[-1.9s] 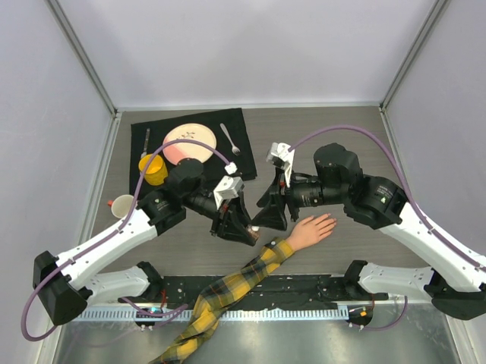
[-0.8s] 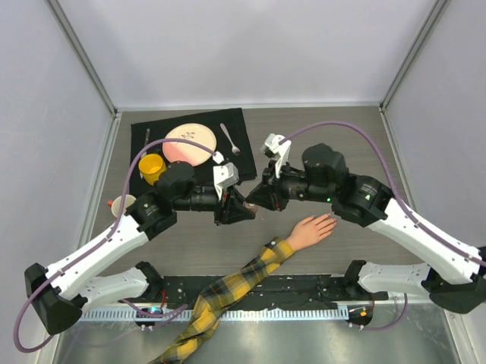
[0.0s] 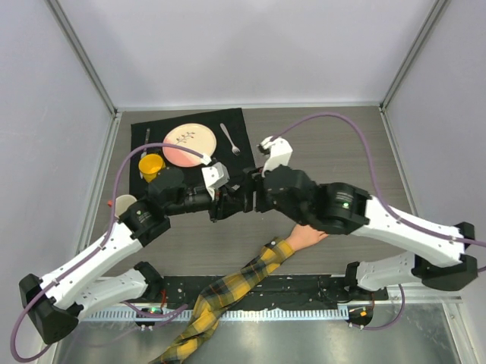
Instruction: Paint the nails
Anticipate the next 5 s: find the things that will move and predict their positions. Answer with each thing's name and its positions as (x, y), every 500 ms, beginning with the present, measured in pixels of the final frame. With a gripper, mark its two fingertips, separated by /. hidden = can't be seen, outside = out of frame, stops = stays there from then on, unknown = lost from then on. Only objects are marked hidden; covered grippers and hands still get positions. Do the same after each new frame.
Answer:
nail polish bottle with white cap: (236, 190) (255, 215) (253, 222) (253, 216) (253, 214) (253, 213) (253, 213) (249, 200) hidden (241, 184) (249, 205)
robot's left gripper: (246, 199)/(248, 205) (260, 223)/(258, 228) (258, 230)/(255, 235) (258, 224)/(255, 230) (258, 222)/(256, 227) (258, 222)/(256, 228) (258, 219)/(256, 225) (255, 205)/(256, 211) (242, 195)/(245, 199) (247, 189)/(249, 195) (256, 214)/(254, 220)
robot's right gripper: (236, 193)/(256, 187) (254, 212)/(267, 192) (250, 214)/(253, 205) (250, 215)/(252, 211) (249, 219)/(255, 204) (250, 213)/(254, 201) (250, 207)/(251, 204) (249, 196)/(251, 193) (238, 185)/(243, 184) (234, 194)/(256, 184) (255, 199)/(264, 184)

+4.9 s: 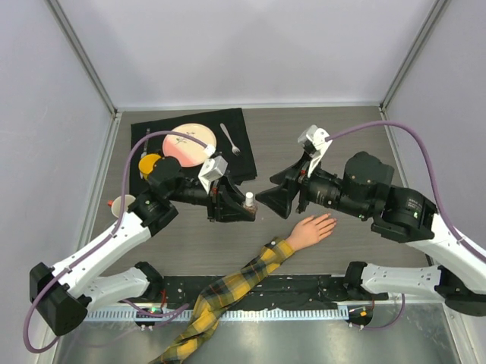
nail polish bottle with white cap: (250, 204) (245, 211) (244, 213) (244, 214) hidden hidden (243, 187) (244, 194) (246, 197) (247, 199) hidden
robot's left gripper: (256, 211)/(255, 217) (252, 221)/(249, 227) (251, 224)/(248, 230) (251, 223)/(248, 229) (247, 190)/(249, 195) (233, 181)/(236, 185) (250, 194)/(250, 199) (253, 206)/(250, 211) (252, 210)/(250, 216) (253, 196)/(252, 202) (240, 181)/(243, 185)
robot's right gripper: (256, 196)/(269, 179) (246, 220)/(247, 204) (241, 215)/(242, 201) (240, 210)/(240, 209) (239, 185)/(241, 183) (227, 176)/(234, 173) (245, 186)/(258, 171) (242, 201)/(247, 187) (241, 197)/(244, 185) (243, 187)/(244, 184) (233, 173)/(240, 171)

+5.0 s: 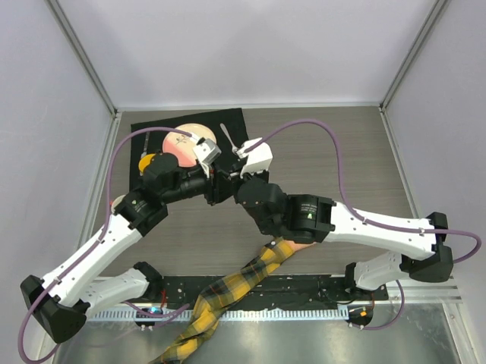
nail polish bottle with white cap: hidden hidden (249, 188) (249, 191) hidden (248, 179) (250, 188) (251, 182) (246, 175) (245, 181) (248, 194)
robot's left gripper: (239, 181)/(242, 185) (250, 185)/(251, 190) (256, 200)/(255, 205) (255, 203)/(253, 208) (248, 182)/(250, 187) (249, 186)/(250, 190) (257, 200)/(255, 205) (256, 198)/(256, 203) (244, 181)/(247, 185) (257, 196)/(256, 201) (255, 206)/(253, 211)
robot's right gripper: (234, 173)/(238, 171) (254, 169)/(274, 156) (245, 192)/(252, 179) (246, 189)/(247, 188) (242, 174)/(244, 173) (239, 177)/(256, 168) (247, 187)/(253, 178) (248, 185)/(249, 183) (241, 171)/(245, 170) (249, 177)/(261, 167) (244, 187)/(247, 182)

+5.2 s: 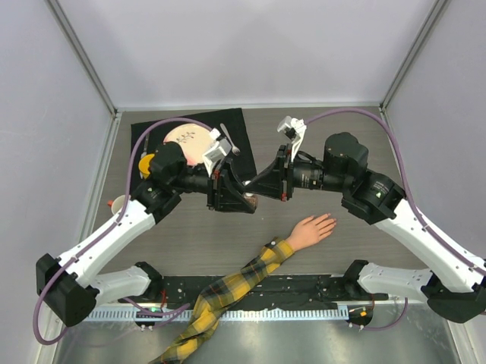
nail polish bottle with white cap: (250, 194) hidden (251, 188) (249, 204) (251, 203) (252, 188) (253, 187) (251, 198) (253, 195) (243, 177) (254, 179)
robot's left gripper: (256, 203)/(255, 208) (253, 188)/(255, 192) (258, 197)/(257, 202) (256, 216)/(253, 221) (255, 219)/(252, 224) (249, 183)/(251, 187) (256, 192)/(256, 196) (256, 208)/(254, 213) (256, 205)/(255, 210) (246, 183)/(249, 187) (241, 174)/(251, 188)
robot's right gripper: (247, 186)/(247, 185) (246, 174)/(249, 173) (253, 179)/(272, 167) (238, 204)/(245, 192) (243, 204)/(244, 201) (243, 171)/(248, 169) (252, 175)/(271, 166) (248, 189)/(258, 179) (251, 190)/(251, 189) (241, 171)/(244, 170) (261, 169)/(264, 169)

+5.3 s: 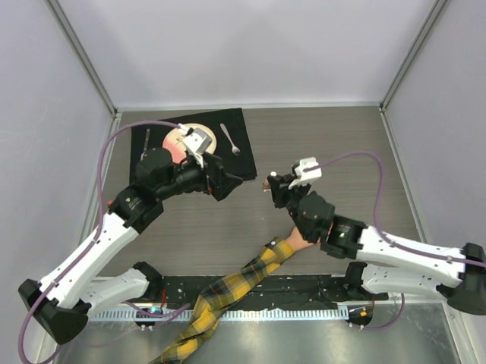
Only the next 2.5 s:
nail polish bottle with white cap: (270, 183) hidden hidden hidden hidden (277, 204)
robot's left gripper: (224, 161)/(243, 179) (210, 156)/(233, 171) stops
robot's right gripper: (273, 176)/(276, 175) (275, 190)/(278, 189) (274, 199)/(277, 198) (272, 200)/(280, 199) (258, 185)/(279, 185) (283, 186)/(308, 187)

